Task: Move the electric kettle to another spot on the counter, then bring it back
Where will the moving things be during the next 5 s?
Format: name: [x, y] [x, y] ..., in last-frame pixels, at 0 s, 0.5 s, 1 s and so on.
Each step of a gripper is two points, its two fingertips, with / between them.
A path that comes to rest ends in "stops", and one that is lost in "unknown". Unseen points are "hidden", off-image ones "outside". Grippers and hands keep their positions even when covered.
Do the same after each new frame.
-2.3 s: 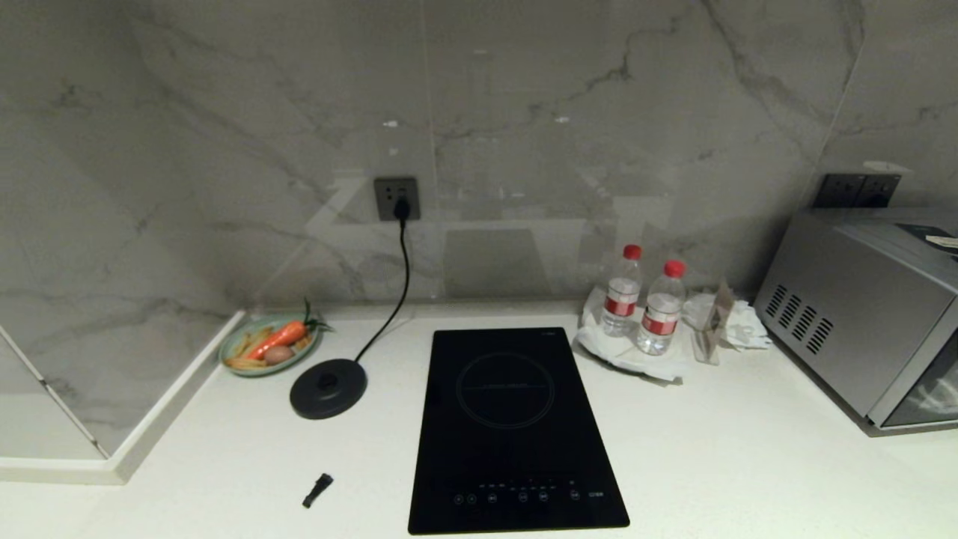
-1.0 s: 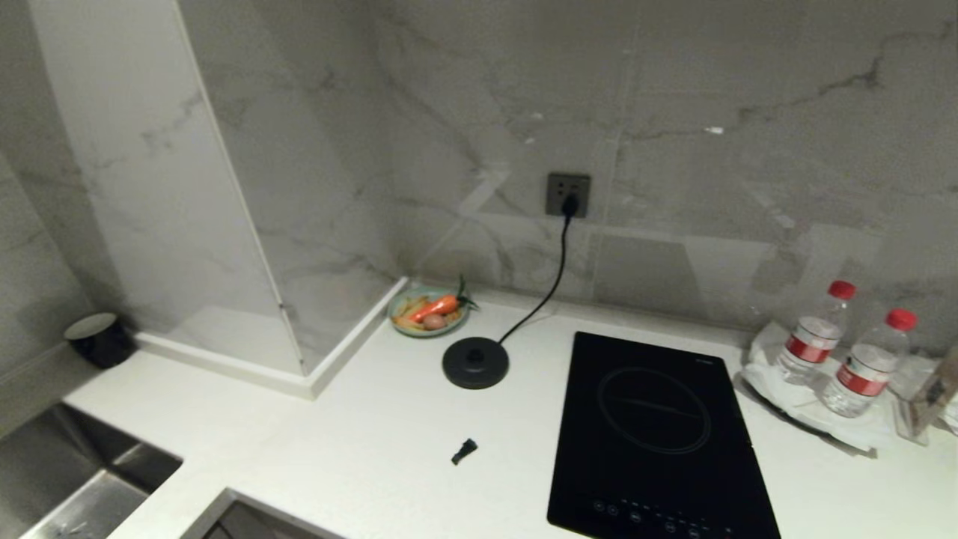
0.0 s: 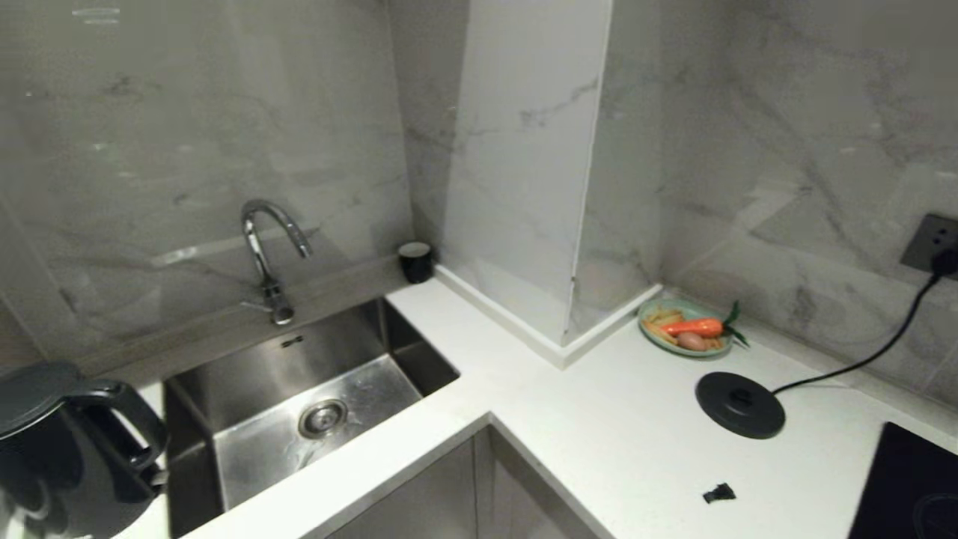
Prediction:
black electric kettle: [69, 455] [142, 419] stops
robot's left gripper: outside outside outside [114, 442]/[118, 442] [213, 437]/[216, 437] [229, 417]/[231, 416] [195, 421]/[241, 411] [188, 405]/[253, 391] [193, 396]/[263, 379] [192, 385]/[262, 368] [187, 379]/[257, 361]

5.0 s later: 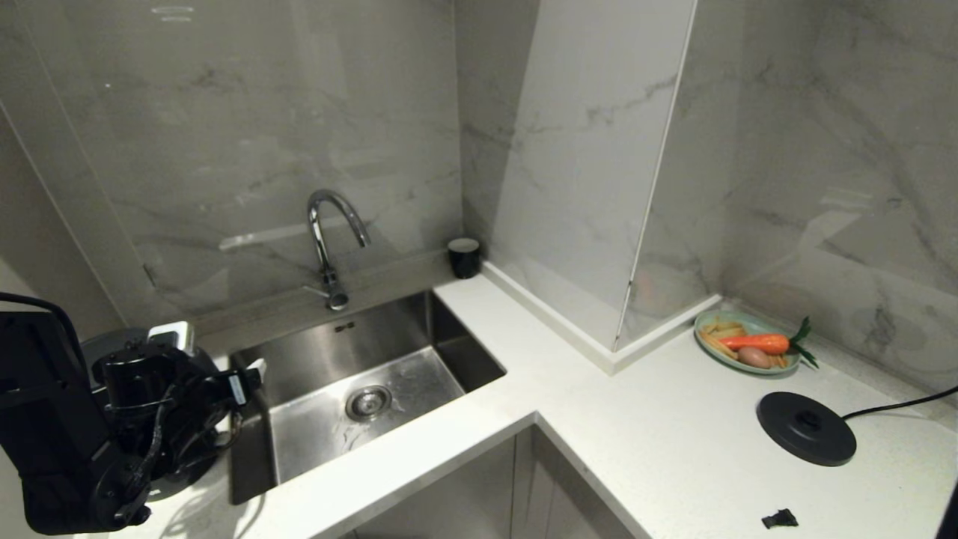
black electric kettle: [147, 415] [148, 414] [149, 412] [149, 410] [151, 401] [153, 387] [151, 380] [148, 382] [149, 393] [153, 402] [173, 396]
robot's left gripper: [187, 379]/[257, 361] [204, 374]/[241, 365] [210, 371]/[224, 368] [201, 355]/[215, 351] [193, 337]/[208, 334] [211, 323]/[226, 321] [214, 311]/[230, 309] [215, 313]/[231, 311] [213, 326]/[229, 323] [208, 333]/[224, 330] [224, 332]/[240, 330]

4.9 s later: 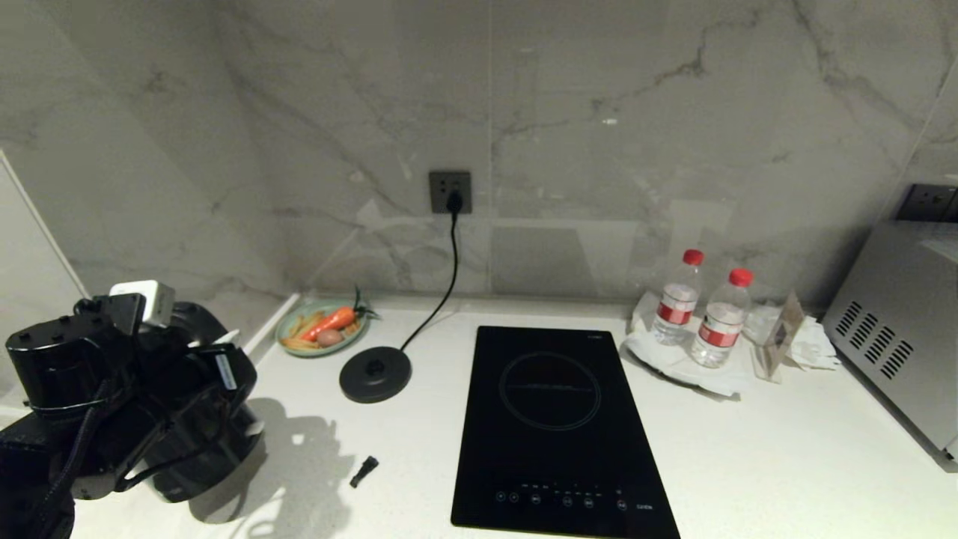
black electric kettle: [157, 403] [215, 377] [276, 344] [331, 321] [360, 318] [365, 320] stops
robot's left gripper: [214, 334]/[230, 331] [267, 314]/[282, 313] [328, 271]/[342, 270] [380, 263]/[392, 262] [410, 266]/[421, 266] [416, 274]/[427, 274] [410, 280]/[421, 279] [406, 289]/[416, 289] [411, 295]/[424, 295] [399, 297]/[439, 298] [386, 319]/[437, 322]

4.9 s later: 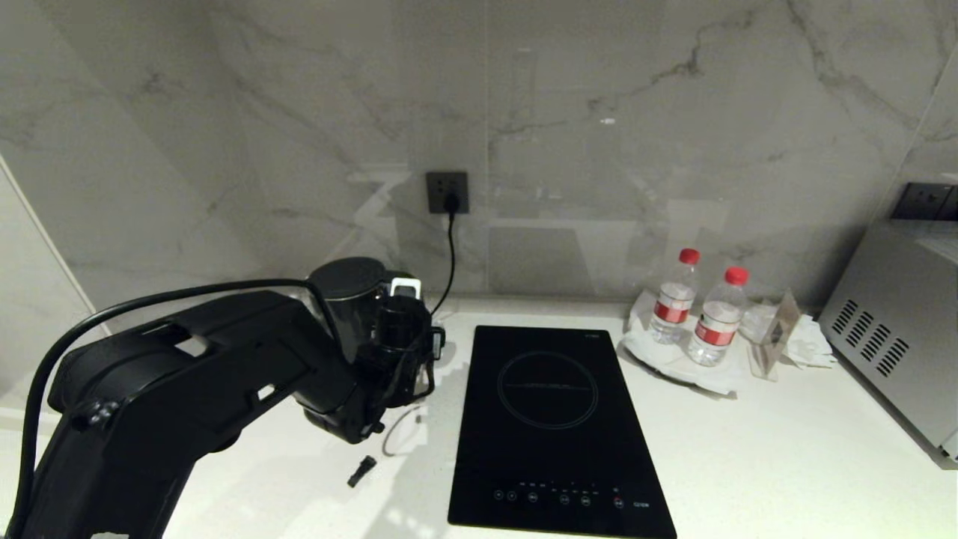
black electric kettle: [362, 326] [362, 326] [362, 326] [362, 326] [362, 326] [360, 322] [353, 310] [347, 301] stops
robot's left gripper: [387, 316]/[437, 318] [383, 340]/[441, 343] [402, 364]/[462, 370] [421, 371]/[479, 380] [427, 379]/[485, 390] [428, 386]/[486, 399] [428, 378]/[488, 391] [429, 372]/[489, 383] [435, 347]/[496, 353] [429, 330]/[487, 330] [412, 322]/[469, 320]

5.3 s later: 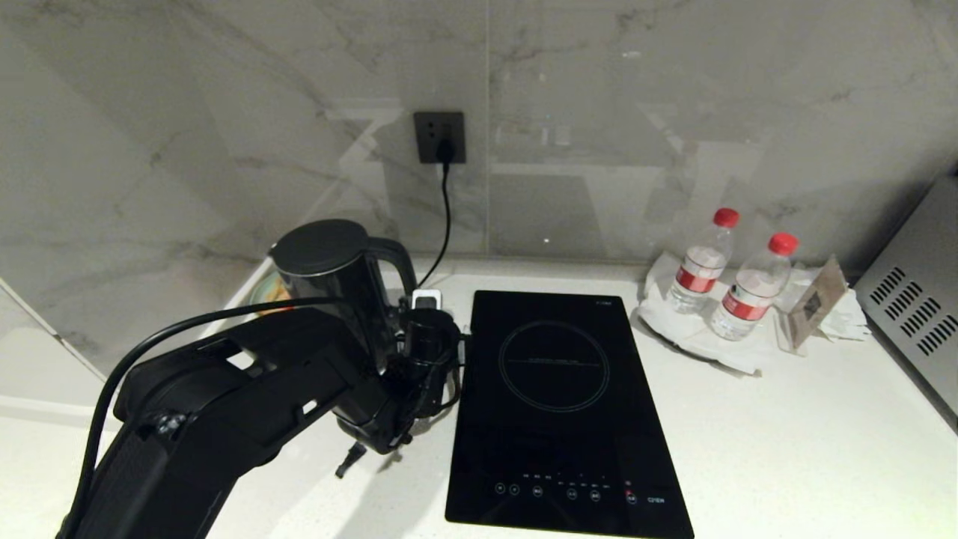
robot's left gripper: [410, 325]/[466, 323] [411, 332]/[467, 331] [411, 333]/[467, 332] [407, 322]/[465, 318] [404, 323]/[461, 319] [399, 327]/[455, 324] [399, 333]/[455, 330] [401, 335]/[459, 333] [405, 349]/[464, 349] [414, 346]/[471, 345] [410, 341]/[466, 340]

